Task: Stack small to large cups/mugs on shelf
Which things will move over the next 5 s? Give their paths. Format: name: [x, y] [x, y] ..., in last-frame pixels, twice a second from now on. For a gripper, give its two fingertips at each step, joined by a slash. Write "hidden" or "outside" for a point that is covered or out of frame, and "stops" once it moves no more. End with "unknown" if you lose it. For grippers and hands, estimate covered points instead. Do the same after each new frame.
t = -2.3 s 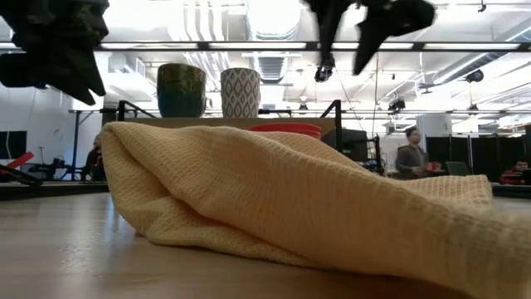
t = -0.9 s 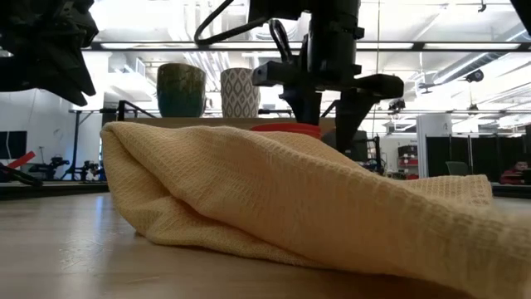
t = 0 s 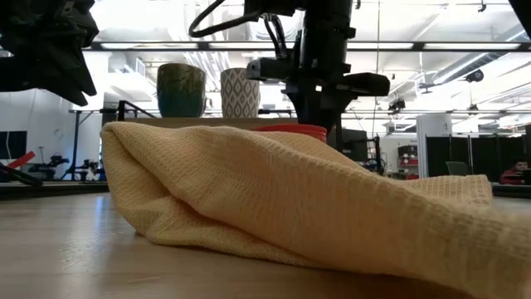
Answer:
red cup: [289, 169] [296, 165] [303, 154] [309, 109] [307, 87] [297, 96] stops
robot's left gripper: [87, 98]/[94, 89] [89, 97]/[96, 89] [89, 97]/[95, 89] [89, 99]/[95, 90] [89, 102]/[95, 94] [91, 99]/[98, 90] [92, 99]/[100, 90] [93, 99]/[100, 90] [94, 99]/[101, 90] [125, 48]/[129, 34] outside
robot's right gripper: [312, 143]/[318, 143] [312, 144]/[320, 145] [324, 119]/[324, 119] [322, 62]/[322, 62] [325, 69]/[325, 69] [313, 85]/[313, 85] [317, 88]/[318, 88] [315, 88]/[317, 88] [313, 79]/[322, 80] outside/[343, 2] outside

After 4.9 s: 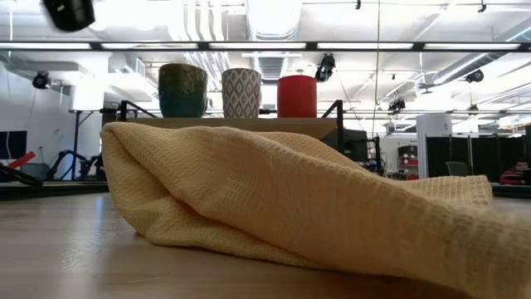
robot's left gripper: outside outside [110, 0]/outside [106, 40]/[97, 29] [111, 82]/[103, 76] [112, 92]/[104, 88] [112, 98]/[104, 95] stops
robot's right gripper: outside outside outside outside [436, 21]/[425, 35] [434, 54]/[423, 60] stops

